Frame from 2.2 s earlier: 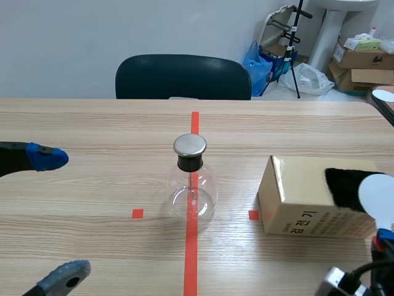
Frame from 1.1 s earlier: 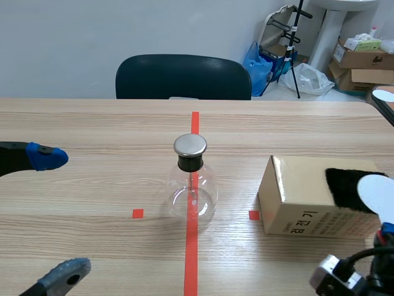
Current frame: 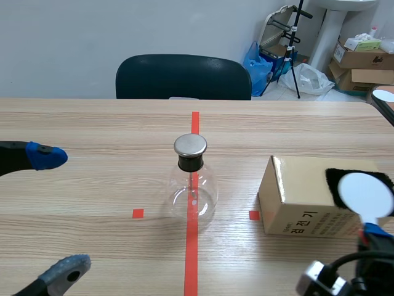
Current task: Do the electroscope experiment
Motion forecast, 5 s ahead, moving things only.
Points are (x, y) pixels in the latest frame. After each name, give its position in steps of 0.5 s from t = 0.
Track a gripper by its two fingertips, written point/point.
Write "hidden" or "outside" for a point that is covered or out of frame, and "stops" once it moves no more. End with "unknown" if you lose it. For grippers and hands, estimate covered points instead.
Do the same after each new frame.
white round plastic paddle: (366, 199) (357, 198) (355, 201) (362, 204) (368, 205) (383, 207) (369, 204) (365, 203) (370, 203) stops
robot's right gripper: (365, 234)/(366, 233) (346, 235)/(346, 235) (368, 241)/(368, 240) (374, 242)/(375, 241) (358, 242)/(358, 241) (367, 244)/(368, 243) (380, 243)/(381, 242) (369, 241)/(369, 240) stops

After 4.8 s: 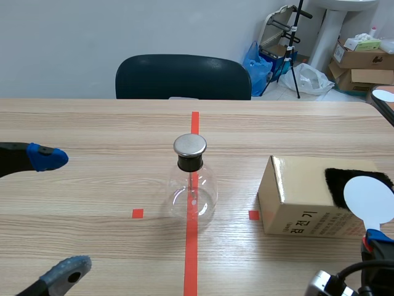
white round plastic paddle: (370, 203) (370, 203) (346, 170) (317, 151) (295, 136) (276, 130) (257, 135) stops
robot's left gripper: (65, 163)/(84, 252) (65, 163)/(84, 252) (65, 163)/(84, 252) (68, 171)/(88, 258) (111, 216)/(111, 216) (140, 201)/(140, 201) (161, 199)/(161, 199) stops
robot's right gripper: (369, 241)/(369, 240) (370, 239)/(370, 238) (349, 200)/(349, 200) (319, 182)/(319, 182) (301, 164)/(302, 164) (270, 156)/(270, 155) (258, 162)/(259, 162) stops

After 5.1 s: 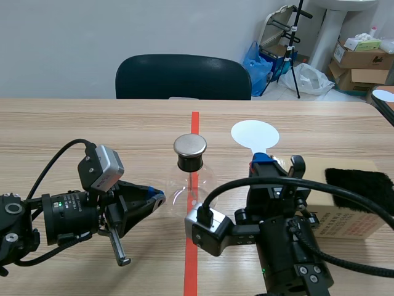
white round plastic paddle: (255, 137) (255, 137) (256, 137) (253, 137) (246, 138) (239, 139) (209, 144) (191, 148) (191, 148) (192, 147) (193, 145)
robot's right gripper: (257, 164)/(257, 163) (257, 164)/(257, 163) (257, 164)/(258, 163) (258, 164)/(259, 163) (258, 164)/(259, 163) (254, 164)/(254, 163) (215, 172)/(215, 171) (203, 176)/(203, 175) (203, 176)/(203, 175) (204, 171)/(204, 170) (204, 172)/(204, 171)

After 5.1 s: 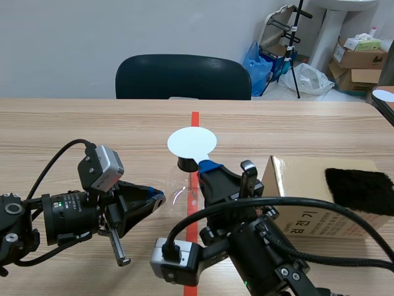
white round plastic paddle: (193, 145) (230, 136) (246, 135) (261, 134) (260, 134) (219, 138) (197, 143) (193, 144) (193, 144) (201, 144) (237, 140)
robot's right gripper: (204, 172)/(204, 171) (234, 163)/(234, 162) (278, 159)/(278, 158) (287, 159)/(288, 159) (262, 159)/(262, 158) (222, 165)/(223, 165) (205, 172)/(205, 171) (204, 172)/(204, 171) (204, 172)/(204, 171) (206, 171)/(206, 170) (242, 161)/(242, 160)

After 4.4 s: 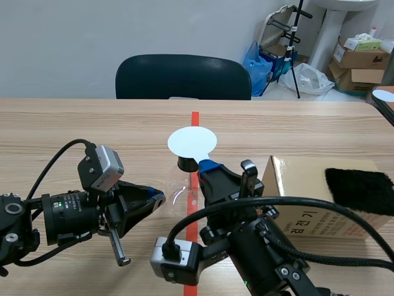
white round plastic paddle: (193, 144) (229, 141) (265, 137) (294, 134) (293, 134) (289, 134) stops
robot's right gripper: (204, 172)/(204, 171) (232, 163)/(232, 162) (281, 159)/(281, 158) (291, 160)/(291, 159) (289, 159)/(289, 159) stops

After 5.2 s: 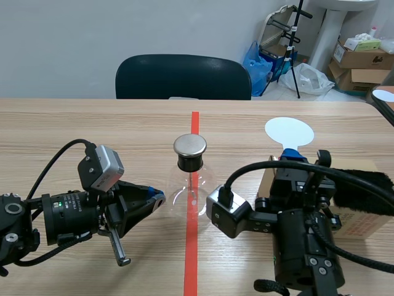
white round plastic paddle: (289, 134) (286, 134) (234, 140) (193, 144) stops
robot's right gripper: (286, 159)/(287, 158) (284, 159)/(284, 158) (229, 164)/(229, 163) (204, 172)/(204, 171) stops

